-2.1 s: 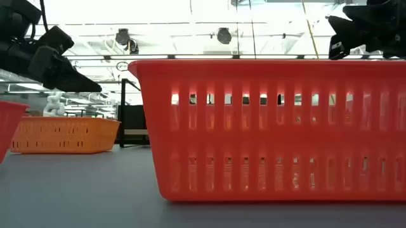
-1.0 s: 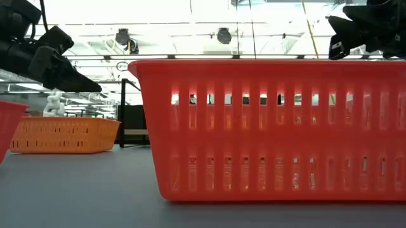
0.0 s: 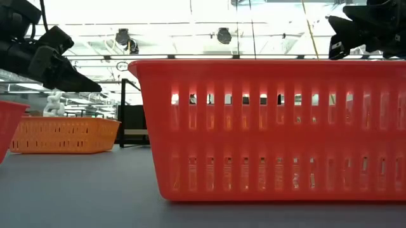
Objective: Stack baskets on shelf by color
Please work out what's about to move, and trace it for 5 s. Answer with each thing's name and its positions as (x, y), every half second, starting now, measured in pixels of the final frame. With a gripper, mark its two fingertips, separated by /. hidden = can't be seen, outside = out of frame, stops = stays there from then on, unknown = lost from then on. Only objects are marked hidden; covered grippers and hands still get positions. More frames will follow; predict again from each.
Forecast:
robot's left gripper: (101, 89)/(100, 88) (101, 89)/(100, 88) (104, 83)/(103, 80) (109, 41)/(108, 33) (109, 46)/(109, 39) (106, 72)/(108, 68) (106, 63)/(108, 61) (104, 67)/(107, 66) (104, 67)/(108, 66) (99, 49)/(105, 51) (98, 43)/(104, 43)
robot's right gripper: (343, 17)/(331, 25) (344, 9)/(331, 18) (310, 34)/(312, 39) (301, 86)/(304, 90) (302, 84)/(304, 86) (321, 118)/(320, 117) (326, 136)/(326, 135) (290, 78)/(291, 78) (228, 76)/(228, 76) (229, 97)/(229, 97) (239, 108)/(239, 108)

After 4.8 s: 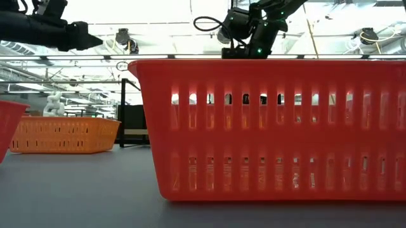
orange slotted basket: hidden hidden hidden hidden hidden hidden (306, 58) (249, 66) hidden hidden hidden
robot's left gripper: (98, 42)/(104, 42) (98, 44)/(104, 44) (99, 45)/(104, 45) (103, 43)/(108, 41) (111, 60)/(115, 57) (114, 67)/(118, 64) stops
robot's right gripper: (237, 103)/(237, 103) (239, 113)/(239, 113) (242, 105)/(243, 102) (258, 56)/(262, 60) (314, 88)/(321, 93) (345, 134)/(352, 137) (330, 81)/(331, 81) (210, 25)/(210, 25) (197, 92)/(197, 92) (199, 104)/(199, 104) (199, 104)/(200, 103)

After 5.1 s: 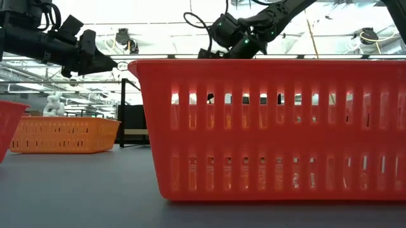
robot's right gripper: (198, 101)/(199, 100) (233, 94)/(233, 91) (240, 113)/(239, 110) (242, 112)/(242, 112) (244, 114)/(244, 114) (239, 97)/(239, 96) (202, 94)/(205, 92) (207, 107)/(208, 104) (213, 115)/(213, 113) (217, 110)/(217, 109) (221, 89)/(221, 89)

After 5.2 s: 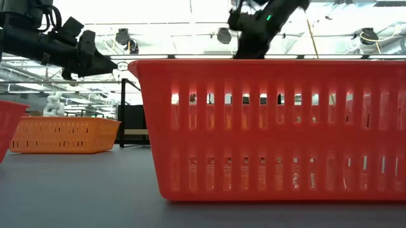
red slotted basket: hidden hidden hidden hidden hidden (339, 36) (232, 39) hidden hidden hidden hidden
robot's left gripper: (114, 71)/(118, 67) (117, 63)/(121, 59) (117, 52)/(120, 48) (117, 48)/(121, 43) (117, 47)/(120, 42) (117, 47)/(120, 42) (117, 46)/(120, 41) (118, 58)/(121, 54) stops
robot's right gripper: (231, 71)/(231, 72) (299, 57)/(301, 61) (396, 50)/(405, 60) (385, 91)/outside outside (305, 30)/(305, 30) (217, 31)/(217, 31) (158, 75)/(158, 75) (155, 102)/(155, 102) (155, 108)/(156, 108) (154, 97)/(158, 96)

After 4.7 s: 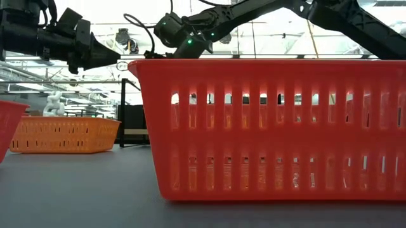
black slotted basket: hidden hidden hidden hidden hidden hidden hidden (209, 31) (245, 52) hidden hidden
robot's left gripper: (118, 61)/(121, 57) (118, 65)/(121, 61) (117, 68)/(120, 65) (117, 69)/(120, 67) (117, 69)/(120, 68) (117, 69)/(120, 68) (117, 70)/(119, 69) (116, 71)/(119, 70) (116, 72)/(119, 71) (114, 78)/(118, 78) (114, 77)/(118, 77)
robot's right gripper: (151, 106)/(155, 105) (171, 61)/(175, 61) (215, 64)/(213, 65) (264, 63)/(254, 61) (245, 102)/(238, 98) (248, 135)/(240, 133) (247, 122)/(246, 121) (218, 22)/(218, 22) (240, 57)/(240, 57) (260, 88)/(260, 88) (252, 89)/(252, 89)

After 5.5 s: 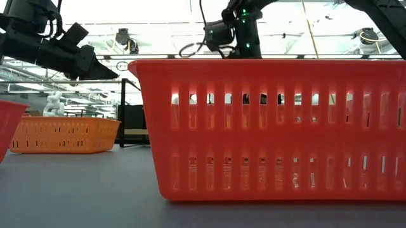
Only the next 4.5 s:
orange slotted basket: hidden hidden hidden hidden hidden hidden hidden (193, 124) (190, 69) hidden
robot's right gripper: (260, 100)/(260, 100) (250, 108)/(249, 107) (246, 89)/(246, 90) (252, 82)/(245, 83) (281, 123)/(272, 119) (250, 111)/(242, 107) (252, 116)/(244, 112) (241, 124)/(237, 121) (195, 39)/(195, 38) (213, 74)/(213, 74)

